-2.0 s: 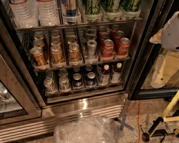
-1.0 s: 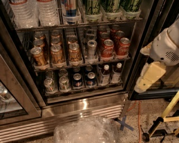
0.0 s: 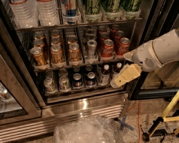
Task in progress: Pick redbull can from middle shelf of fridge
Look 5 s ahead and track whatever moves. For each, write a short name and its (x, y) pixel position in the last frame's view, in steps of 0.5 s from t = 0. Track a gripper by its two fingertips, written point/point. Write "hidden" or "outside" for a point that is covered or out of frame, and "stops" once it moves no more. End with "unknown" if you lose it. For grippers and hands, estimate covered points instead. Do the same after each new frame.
robot gripper: (112, 85)/(124, 56) (100, 89)/(116, 60) (82, 98)/(105, 69) (68, 103)/(97, 75) (65, 95)/(96, 70) (63, 93)/(95, 70) (70, 89)/(103, 71) (50, 93)/(87, 71) (30, 97)/(71, 70) (33, 94)/(73, 70) (38, 92)/(78, 70)

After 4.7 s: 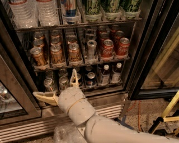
robot gripper: (34, 93)/(74, 69) (40, 91)/(80, 71) (48, 86)/(87, 69) (56, 81)/(94, 66) (64, 75)/(102, 63) (63, 72)/(101, 62) (69, 68)/(96, 61) (76, 63)/(92, 59) (82, 58)/(92, 57) (80, 59)/(95, 56) (79, 59)/(98, 55)

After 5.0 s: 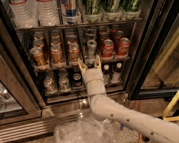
silver Red Bull can: (91, 50) (91, 50) (91, 50) (91, 50) (91, 50) (90, 50) (90, 50) (90, 47) (87, 53) (83, 63) (79, 72)
blue and silver Red Bull can: (91, 43) (91, 43) (91, 43) (91, 43) (91, 43) (91, 43) (91, 43) hidden hidden (93, 49) (93, 49)
robot gripper: (79, 59)/(98, 55) (79, 57)/(97, 54) (80, 55)/(98, 52) (81, 53)/(98, 50) (81, 51)/(98, 48) (84, 50)/(96, 48) (84, 50)/(96, 47) (83, 45)/(96, 44) (80, 52)/(94, 50) (76, 63)/(90, 60) (72, 71)/(86, 68)

